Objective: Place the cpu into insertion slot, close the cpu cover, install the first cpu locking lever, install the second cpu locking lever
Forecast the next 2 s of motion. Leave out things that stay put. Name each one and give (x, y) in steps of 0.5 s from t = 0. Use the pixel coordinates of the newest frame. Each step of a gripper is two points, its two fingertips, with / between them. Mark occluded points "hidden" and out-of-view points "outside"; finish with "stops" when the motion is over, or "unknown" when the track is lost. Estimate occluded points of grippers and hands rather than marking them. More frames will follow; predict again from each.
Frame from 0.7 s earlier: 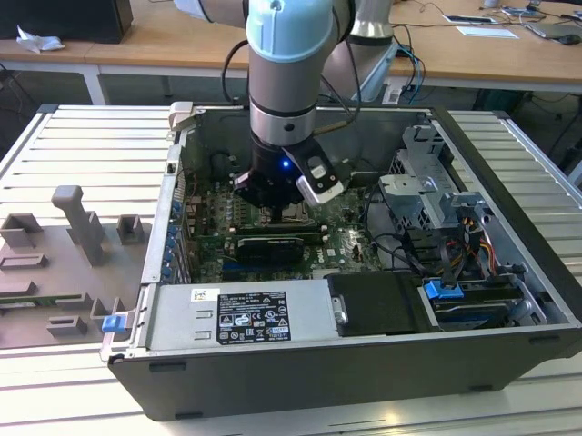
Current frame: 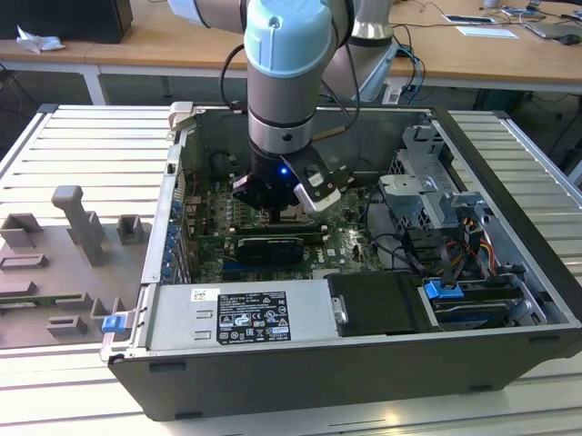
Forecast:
gripper: (275, 221)/(275, 221) (271, 223)/(271, 223) (267, 224)/(266, 224) (261, 225)/(261, 225) (260, 226)/(260, 226)

